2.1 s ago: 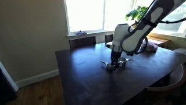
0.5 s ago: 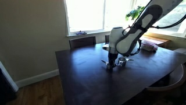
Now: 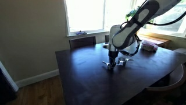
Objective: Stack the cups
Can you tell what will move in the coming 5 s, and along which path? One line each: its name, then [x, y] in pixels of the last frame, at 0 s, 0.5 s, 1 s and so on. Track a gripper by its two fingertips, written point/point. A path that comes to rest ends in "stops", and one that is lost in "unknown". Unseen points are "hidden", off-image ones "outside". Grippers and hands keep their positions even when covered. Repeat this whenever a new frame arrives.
small steel measuring cup: [110, 66] [110, 67] [110, 67] [110, 67] [110, 67] [110, 67] [110, 67] [110, 67] [110, 67] [110, 66] [107, 64]
gripper: [111, 69]/[111, 70] [110, 66]/[110, 66] [110, 62]/[111, 63] [115, 60]/[115, 63] [117, 62]/[118, 67] [117, 62]/[118, 68] [115, 63]/[117, 69] [112, 63]/[112, 69] [111, 66]/[109, 71] [109, 66]/[108, 70] [107, 65]/[106, 69]

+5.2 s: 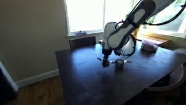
small steel measuring cup: [106, 63] [105, 60] [104, 58] [103, 57] [104, 53] [112, 53] [118, 55] [119, 58] [116, 60] stops
large steel measuring cup: [120, 63] [118, 64] [117, 64] [116, 64] stops
gripper: [105, 63]/[104, 67] [104, 59]/[102, 63] [103, 58]/[101, 61] [102, 56]/[100, 60] [102, 53]/[100, 56] [111, 52]/[109, 55] [118, 54]/[117, 57] [118, 60]/[116, 63] [115, 59]/[113, 63] stops

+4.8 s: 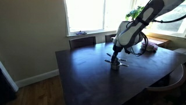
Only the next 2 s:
small steel measuring cup: [115, 60] [116, 61] [115, 63] stops
gripper: [114, 59]/[112, 63] [116, 61]/[114, 64] [117, 60]/[115, 65] [117, 57]/[114, 62] [119, 54]/[116, 59]

